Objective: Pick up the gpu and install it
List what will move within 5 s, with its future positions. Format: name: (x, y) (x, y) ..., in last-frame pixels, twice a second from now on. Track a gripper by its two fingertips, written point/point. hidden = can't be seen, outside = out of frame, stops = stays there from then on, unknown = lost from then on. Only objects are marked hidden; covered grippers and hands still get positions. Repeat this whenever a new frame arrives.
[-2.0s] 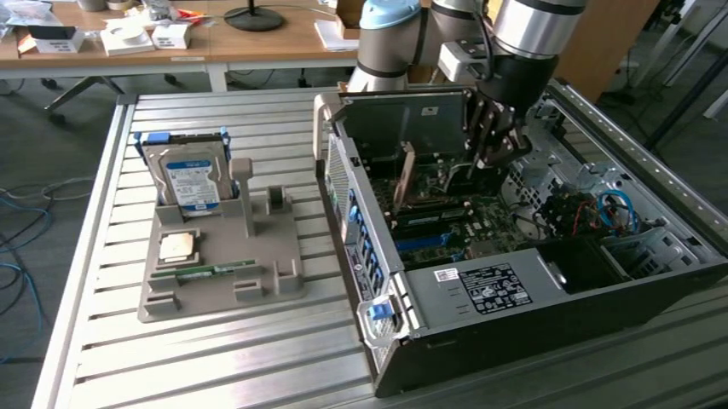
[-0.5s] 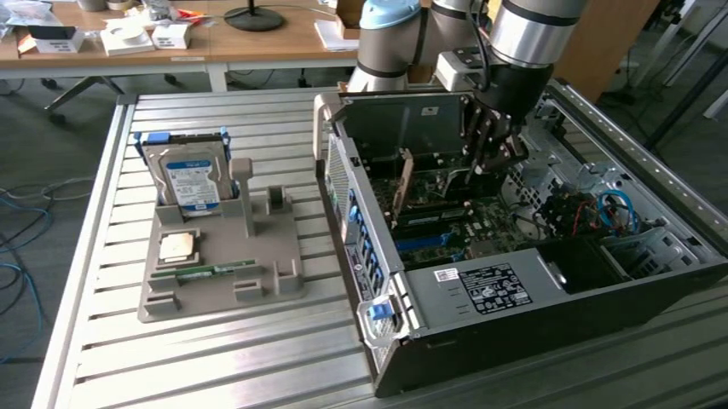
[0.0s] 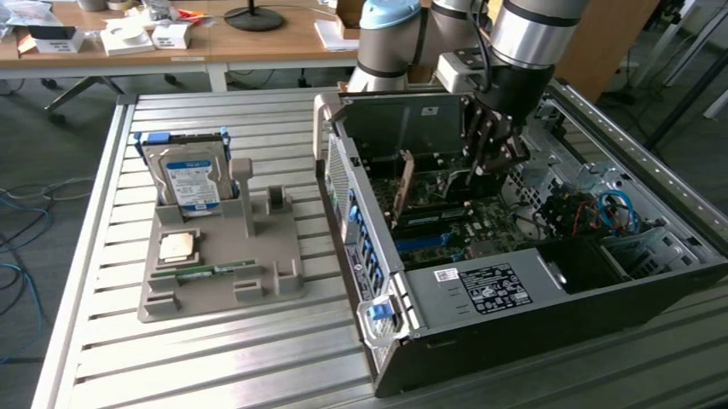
graphics card with metal bracket: (449, 191) (450, 193) (450, 194) (450, 195) (450, 196) (450, 197) (450, 198) (450, 200) (448, 202) (445, 203) (443, 206)
gripper: (469, 172)/(474, 180) (469, 173)/(474, 181) (470, 175)/(476, 183) (470, 178)/(476, 186) (470, 178)/(476, 186) (470, 178)/(475, 187) (470, 179)/(475, 187) (471, 181)/(476, 189) (468, 182)/(473, 191) (465, 184)/(470, 193) (463, 187)/(467, 196)

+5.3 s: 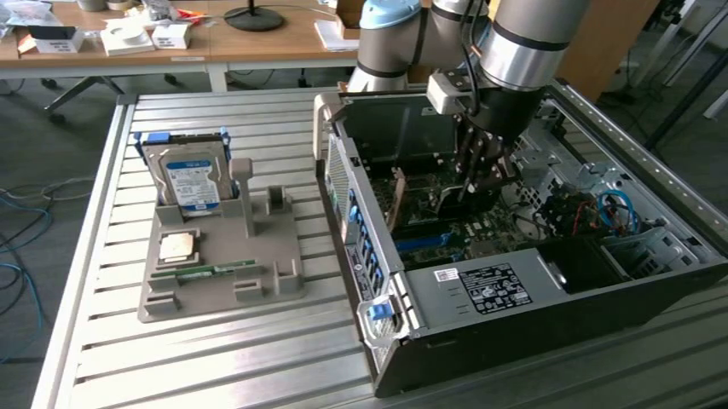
graphics card with metal bracket: (442, 207) (442, 208) (441, 210) (440, 211) (439, 213) (438, 214) (437, 215) stops
gripper: (462, 188)/(467, 197) (462, 189)/(466, 197) (461, 192)/(465, 200) (459, 194)/(464, 202) (459, 196)/(463, 204) (457, 198)/(462, 206) (456, 200)/(461, 208) (455, 201)/(459, 209) stops

